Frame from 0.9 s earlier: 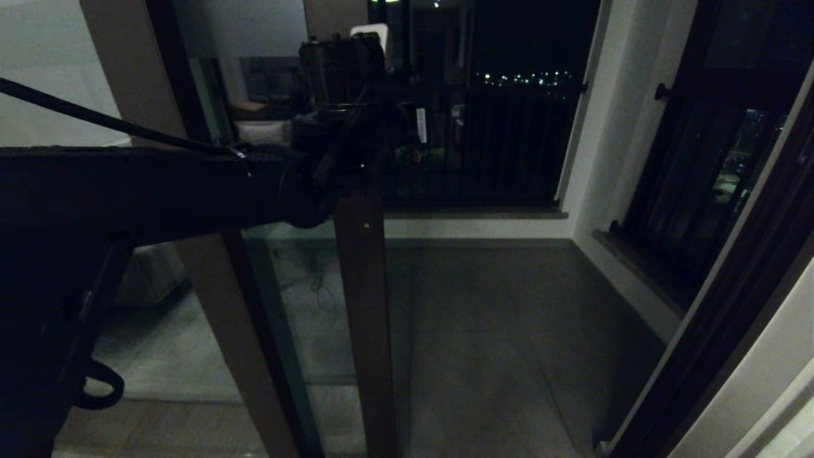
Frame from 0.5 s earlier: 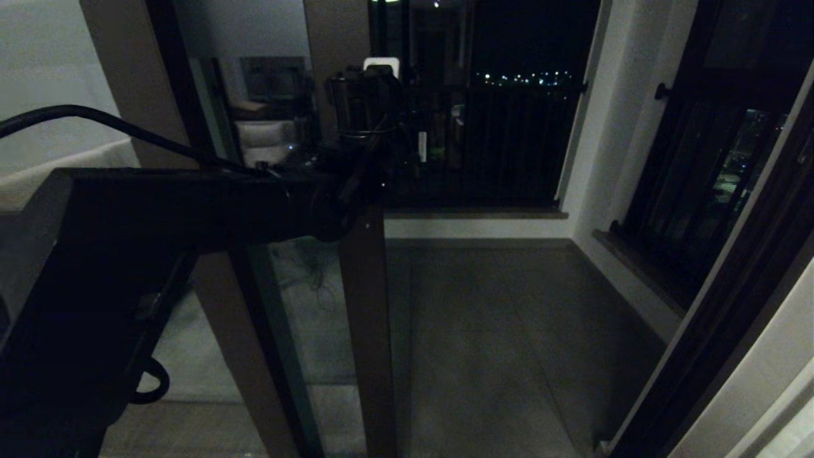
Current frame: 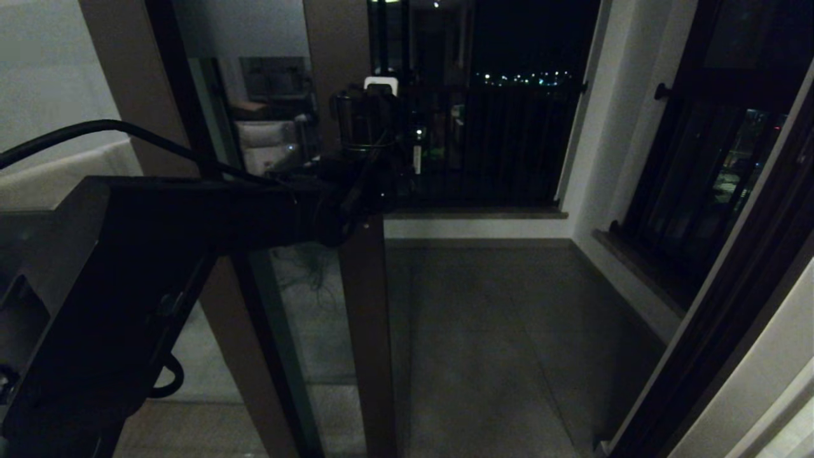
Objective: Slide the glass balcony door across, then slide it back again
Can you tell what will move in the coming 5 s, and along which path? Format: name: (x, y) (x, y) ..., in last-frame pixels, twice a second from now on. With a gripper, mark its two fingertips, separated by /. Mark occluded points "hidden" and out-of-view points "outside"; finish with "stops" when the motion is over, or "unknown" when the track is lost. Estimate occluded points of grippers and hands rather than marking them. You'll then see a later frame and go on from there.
sliding glass door: (290, 216) (287, 216) (277, 216) (271, 216) (265, 216) (259, 216) (254, 216) (249, 216) (244, 216) (237, 216) (229, 216)
black robot gripper: (373, 170)/(366, 167) (368, 170)/(362, 166) (355, 167)/(348, 163) (345, 167)/(339, 164) (336, 167)/(330, 164) (328, 168)/(322, 164) (320, 170)/(314, 166) (312, 173)/(306, 169) (307, 174)/(300, 170) (298, 173)/(292, 170) (287, 173)/(281, 169)

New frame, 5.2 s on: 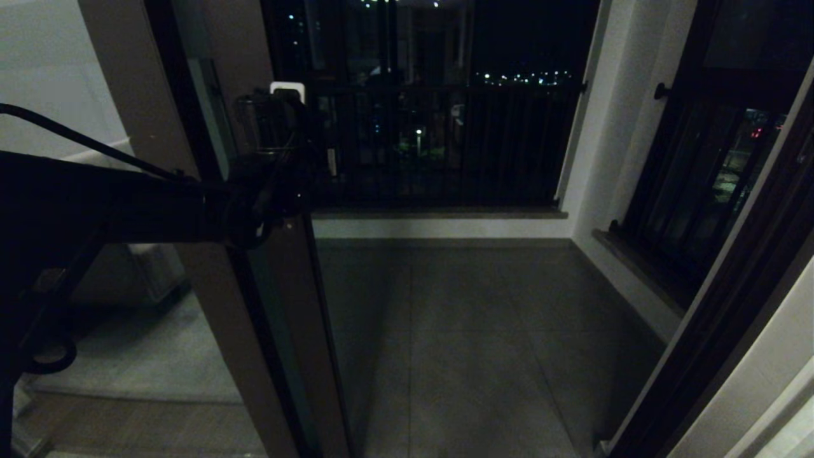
sliding glass door: (226, 216) (223, 216) (219, 216) (214, 216) (210, 216) stops
black robot gripper: (284, 173)/(277, 169) (280, 173)/(273, 169) (275, 173)/(269, 169) (268, 173)/(262, 169) (265, 173)/(258, 169) (260, 173)/(253, 169) (253, 169)/(245, 165) (162, 225)/(152, 222) outside outside outside

